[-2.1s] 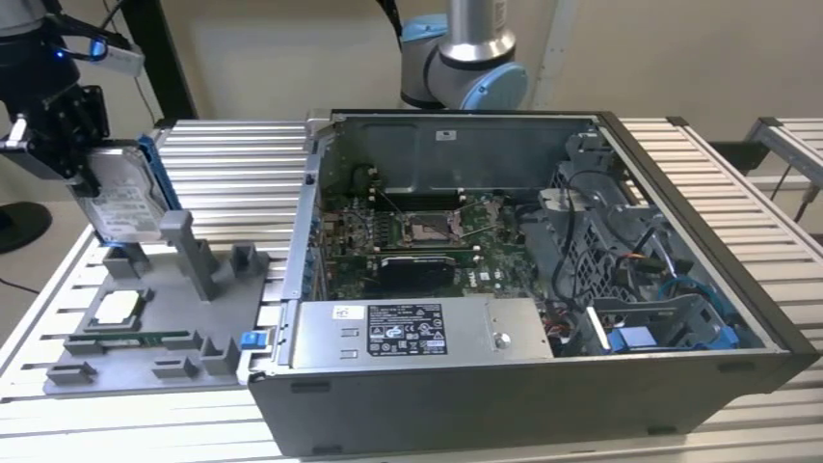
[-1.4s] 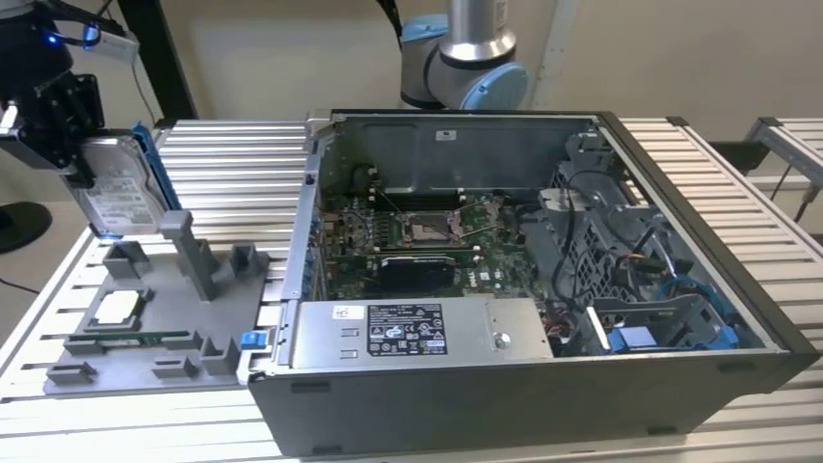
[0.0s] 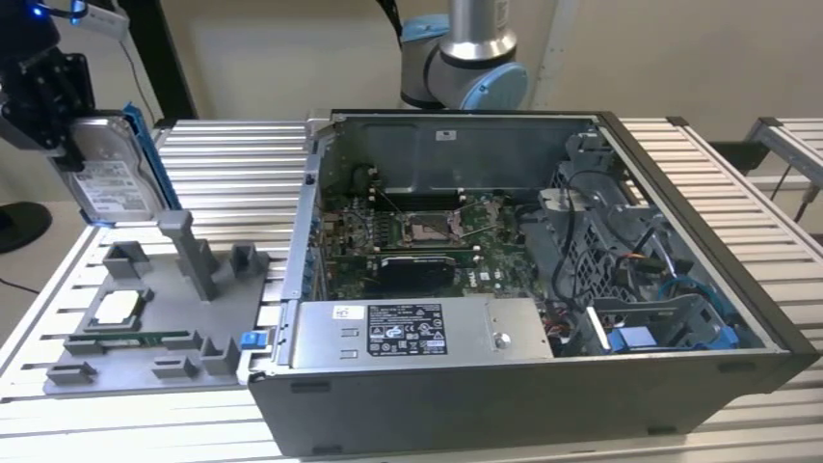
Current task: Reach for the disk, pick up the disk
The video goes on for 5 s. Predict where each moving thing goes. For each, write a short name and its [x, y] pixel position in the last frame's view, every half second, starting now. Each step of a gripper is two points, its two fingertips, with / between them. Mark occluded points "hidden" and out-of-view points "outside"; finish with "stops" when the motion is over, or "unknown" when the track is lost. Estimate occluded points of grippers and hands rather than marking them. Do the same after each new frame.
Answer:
hard disk in blue caddy: [112, 168] [109, 162] [105, 156] [101, 150] [98, 144] [94, 138] [90, 131] [86, 124] [82, 116] [78, 109] [74, 103]
black robot gripper: [71, 167]/[77, 156] [67, 162]/[73, 150] [62, 155]/[69, 144] [58, 148]/[65, 137] [53, 141]/[61, 130] [49, 134]/[57, 123] [44, 127]/[52, 116] [40, 120]/[48, 109] [35, 113]/[44, 102] [30, 106]/[39, 95] [26, 99]/[35, 88]

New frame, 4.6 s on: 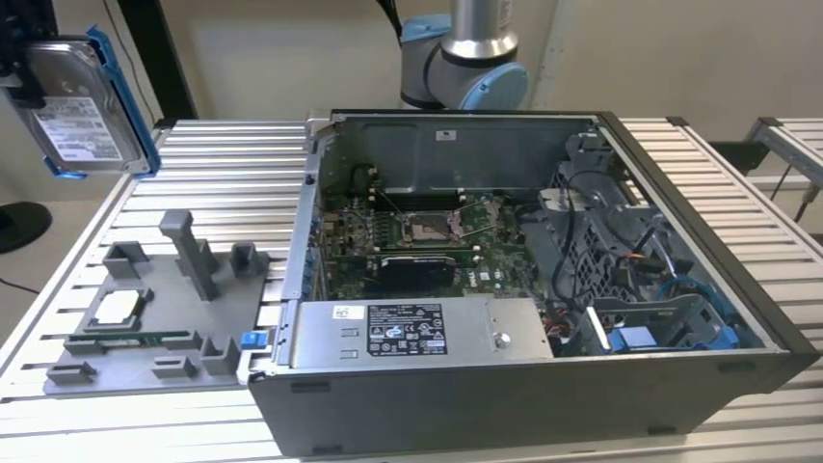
hard disk in blue caddy: [77, 108] [74, 102] [70, 95] [67, 89] [64, 82] [61, 77] [57, 71] [53, 64] [50, 58] [47, 53] [44, 47]
black robot gripper: [30, 104]/[39, 94] [25, 97]/[35, 87] [21, 90]/[31, 80] [16, 84]/[27, 73] [12, 77]/[23, 67] [9, 71]/[19, 61] [5, 63]/[15, 54] [2, 57]/[12, 48] outside outside outside

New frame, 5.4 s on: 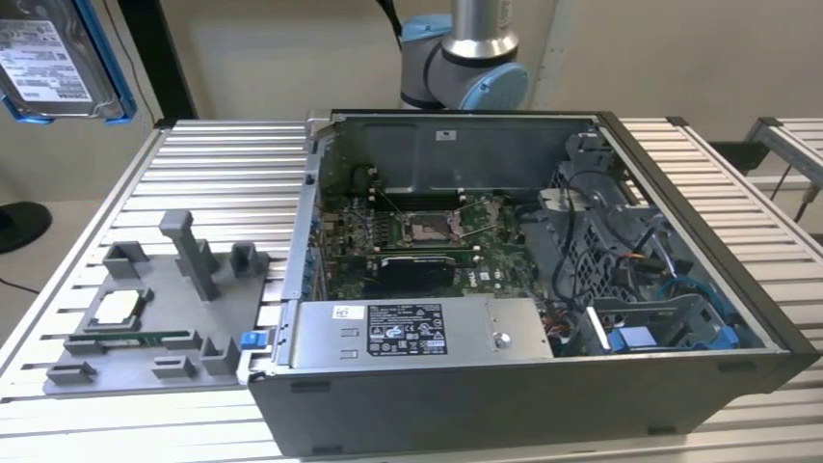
hard disk in blue caddy: [41, 42] [39, 39] [38, 35] [36, 32] [41, 30] [56, 30] [70, 30] [84, 30] [92, 30] [94, 30] [106, 30]
black robot gripper: outside outside outside outside outside outside [18, 13]/[30, 5] [29, 13]/[41, 5] [38, 13]/[50, 5] [40, 13]/[51, 5] [53, 13]/[64, 5]

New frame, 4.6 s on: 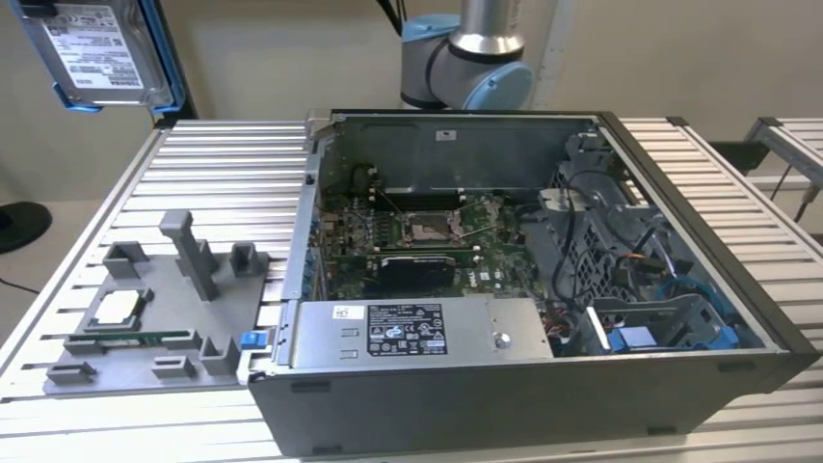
hard disk in blue caddy: [94, 30] [109, 30] [123, 30] [138, 30] [152, 31] [169, 31] [188, 31] [206, 31] [224, 31] [243, 31] [263, 31]
black robot gripper: [40, 13]/[51, 5] [56, 13]/[67, 5] [72, 13]/[82, 6] [88, 14]/[98, 6] [104, 14]/[113, 6] [123, 14]/[131, 7] [143, 15]/[151, 7] [163, 15]/[171, 7] [183, 15]/[190, 8] [204, 15]/[210, 8] [226, 15]/[231, 8]

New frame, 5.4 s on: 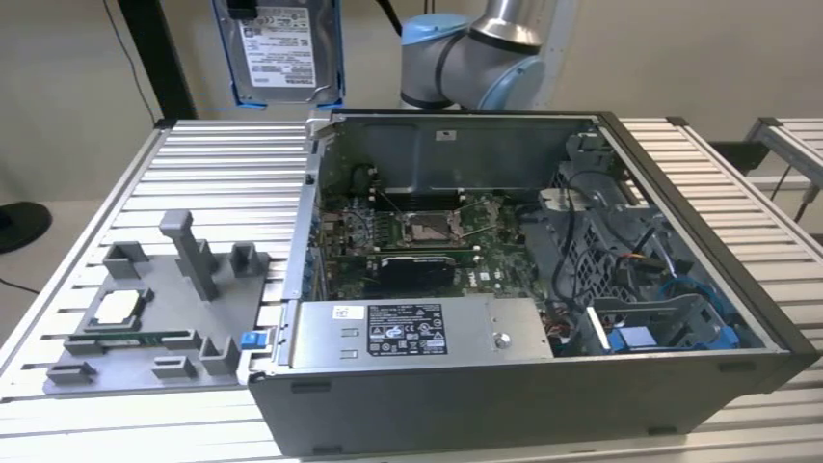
hard disk in blue caddy: [279, 31] [300, 31] [317, 31] [339, 32] [359, 32] [378, 32] [397, 32] [416, 32] [434, 32] [451, 32] [469, 32]
black robot gripper: [243, 15]/[248, 8] [266, 15]/[270, 8] [285, 16]/[288, 8] [309, 17]/[311, 9] [329, 17]/[332, 9] [349, 17]/[351, 9] [368, 17]/[369, 9] [388, 17]/[388, 9] [407, 17]/[407, 10] [425, 18]/[425, 10] [444, 18]/[443, 10]

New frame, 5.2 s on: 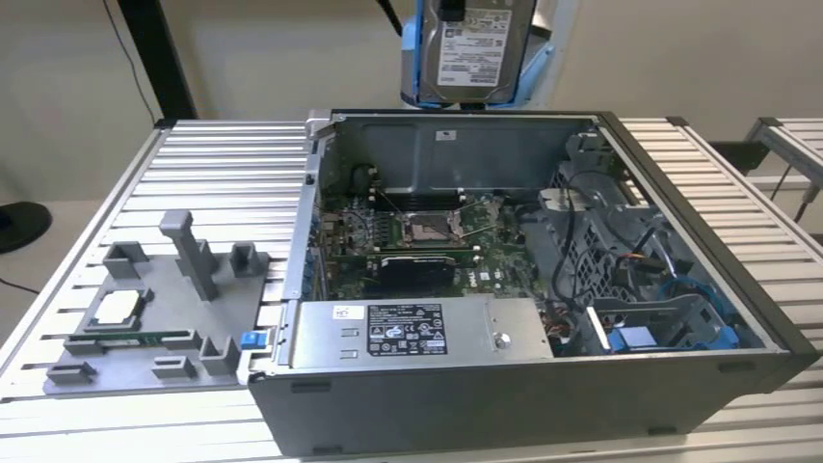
hard disk in blue caddy: [476, 32] [493, 33] [510, 33] [529, 33] [545, 33] [561, 33] [577, 34] [593, 34] [608, 34] [624, 35] [630, 35]
black robot gripper: [451, 18]/[450, 10] [467, 18]/[466, 10] [485, 18]/[483, 11] [505, 19]/[503, 11] [523, 19]/[520, 12] [540, 19]/[537, 12] [557, 20]/[553, 12] [574, 20]/[570, 12] [591, 20]/[587, 13] [608, 21]/[603, 13] [615, 21]/[610, 13]

